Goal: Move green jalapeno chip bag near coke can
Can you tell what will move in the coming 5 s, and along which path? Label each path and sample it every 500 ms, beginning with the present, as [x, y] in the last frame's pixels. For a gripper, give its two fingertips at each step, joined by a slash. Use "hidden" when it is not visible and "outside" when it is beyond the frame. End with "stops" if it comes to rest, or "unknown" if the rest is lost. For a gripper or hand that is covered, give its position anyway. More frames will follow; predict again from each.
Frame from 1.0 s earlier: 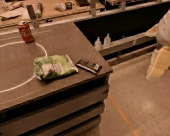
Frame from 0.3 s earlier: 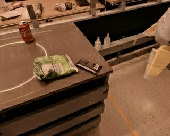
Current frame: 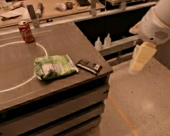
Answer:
green jalapeno chip bag: [55, 67] [55, 67] [55, 67] [55, 67] [55, 67] [55, 67] [55, 67] [55, 68] [56, 67] [59, 52] [58, 41]
robot gripper with yellow fingers: [133, 73]/[130, 31] [105, 63]/[103, 25] [78, 56]/[75, 22] [63, 60]/[59, 27] [58, 70]/[54, 37] [57, 77]/[54, 47] [60, 80]/[57, 54] [60, 78]/[59, 61] [62, 74]/[61, 65] [64, 58]/[63, 51] [63, 47]/[63, 40]

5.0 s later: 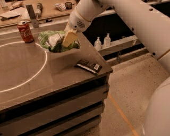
green jalapeno chip bag: [58, 41] [61, 39] [62, 34] [61, 27] [61, 19] [54, 19] [50, 21] [48, 23] [47, 25] [47, 28] [48, 31]
robot gripper with yellow fingers: [63, 47]/[63, 40] [66, 45]/[65, 38] [66, 39]/[65, 33] [65, 32]/[64, 26] [64, 25]/[63, 20] [57, 25]/[56, 20] [53, 26]/[52, 21] [52, 29]/[51, 24] [50, 31]/[50, 26] [51, 34]/[50, 26] [51, 37]/[49, 27]

